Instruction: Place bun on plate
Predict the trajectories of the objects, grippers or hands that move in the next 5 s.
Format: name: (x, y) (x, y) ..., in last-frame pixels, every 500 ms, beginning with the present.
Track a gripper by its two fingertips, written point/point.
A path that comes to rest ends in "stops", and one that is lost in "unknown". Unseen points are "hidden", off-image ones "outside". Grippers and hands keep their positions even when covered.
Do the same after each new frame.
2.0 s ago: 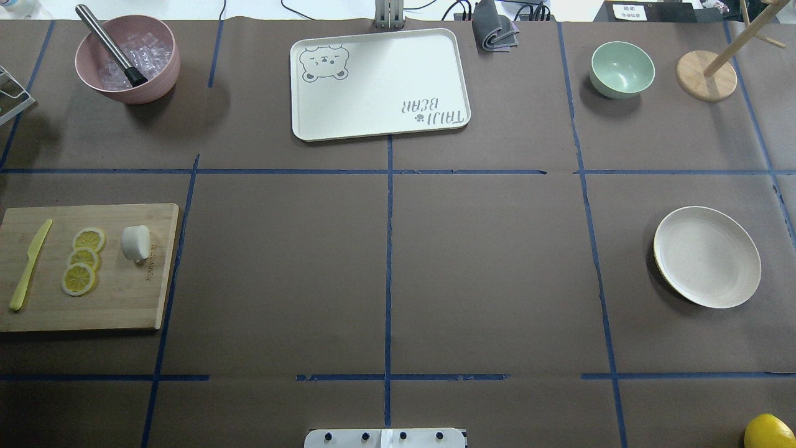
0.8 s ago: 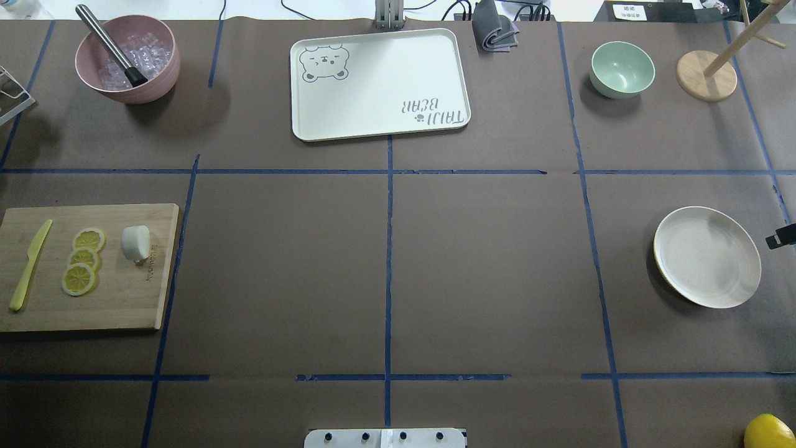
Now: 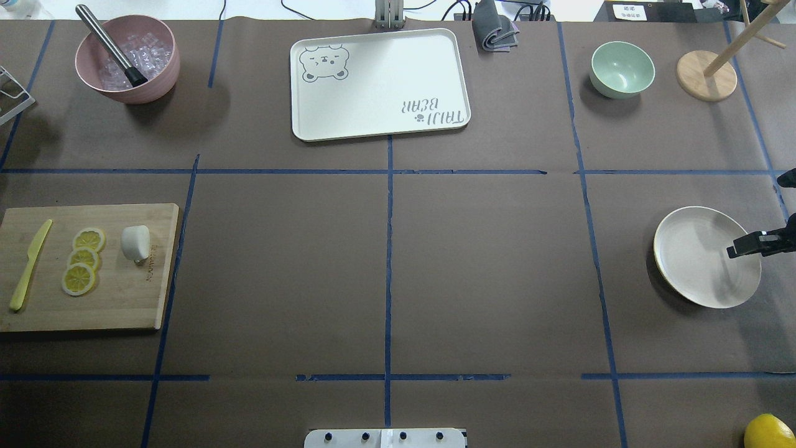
cream round plate: (706, 256) (690, 256) (673, 252) (620, 233) (503, 236) (411, 243) (374, 248) stops
robot's right gripper: (729, 254)/(762, 251) (731, 247)/(734, 247) (720, 245)/(722, 244) (666, 220)/(668, 220) (541, 216)/(543, 215) (451, 237)/(453, 237) (416, 239)/(422, 239) (426, 221)/(462, 225) (499, 195)/(539, 199) (610, 193)/(646, 186) (753, 181)/(792, 166)

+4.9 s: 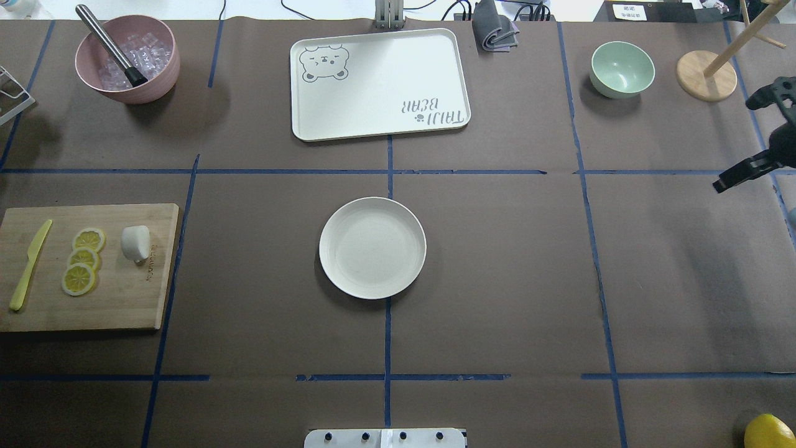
white bun: (136, 243) (136, 243) (136, 243) (136, 243) (136, 243) (136, 243) (138, 242) (154, 235) (215, 225) hidden hidden
robot's left gripper: outside outside outside (26, 204)/(73, 209) (86, 226)/(133, 222) (109, 246)/(155, 244) (124, 251)/(157, 249) (155, 243)/(162, 242) (241, 234)/(245, 233) (331, 244)/(336, 242) (371, 242)/(378, 238)
robot's right gripper: (715, 188)/(752, 174) outside outside outside outside stops

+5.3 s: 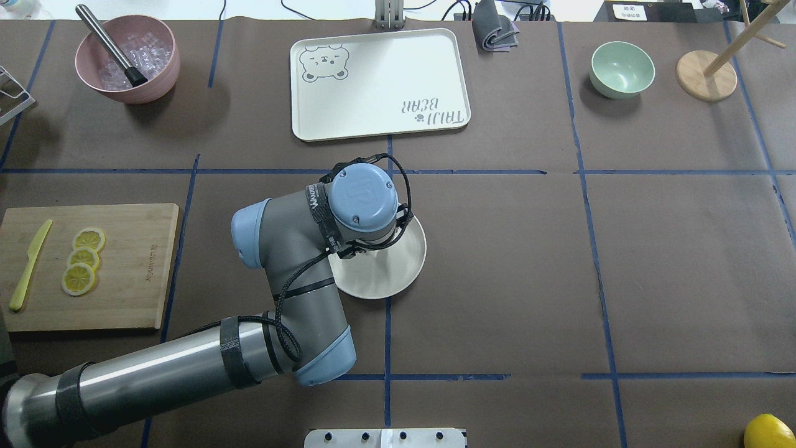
robot's left gripper: (366, 246)/(386, 234) (358, 250)/(399, 229) (323, 255)/(370, 241) (178, 226)/(233, 233) (14, 184)/(70, 204) outside outside outside outside outside outside

